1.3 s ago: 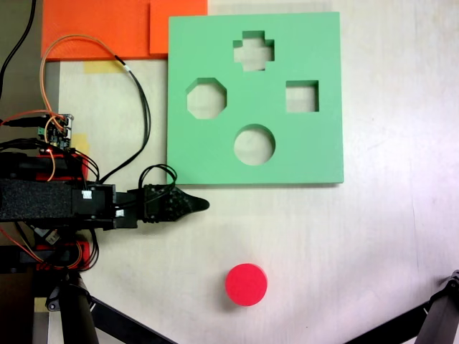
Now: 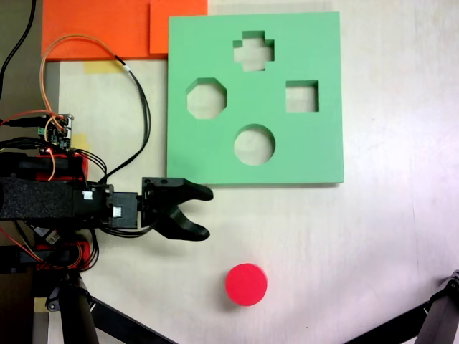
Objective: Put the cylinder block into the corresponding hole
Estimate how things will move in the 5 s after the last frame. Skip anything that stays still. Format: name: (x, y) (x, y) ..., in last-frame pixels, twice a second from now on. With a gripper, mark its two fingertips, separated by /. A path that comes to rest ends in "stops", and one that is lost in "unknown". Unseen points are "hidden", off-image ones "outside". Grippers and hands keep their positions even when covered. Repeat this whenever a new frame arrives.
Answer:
red cylinder block: (246, 285) (246, 285) (246, 285) (247, 285) (250, 286) (245, 273) (243, 228) (241, 184) (247, 153) (254, 139) (255, 141)
gripper: (214, 227)/(212, 200) (197, 270)/(207, 225) (206, 306)/(227, 247) (237, 326)/(259, 268) (255, 314)/(269, 277) (250, 307)/(266, 269) (238, 275)/(250, 233) (256, 211)/(253, 171) (272, 160)/(257, 127) (280, 154)/(263, 124) (275, 174)/(248, 128)

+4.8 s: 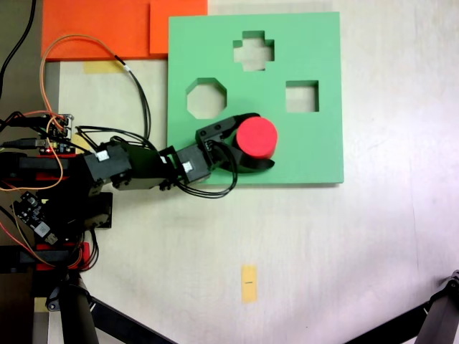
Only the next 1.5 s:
gripper: (281, 156)/(263, 126) (263, 176)/(236, 127) (245, 200)/(236, 189) (212, 205)/(191, 209)

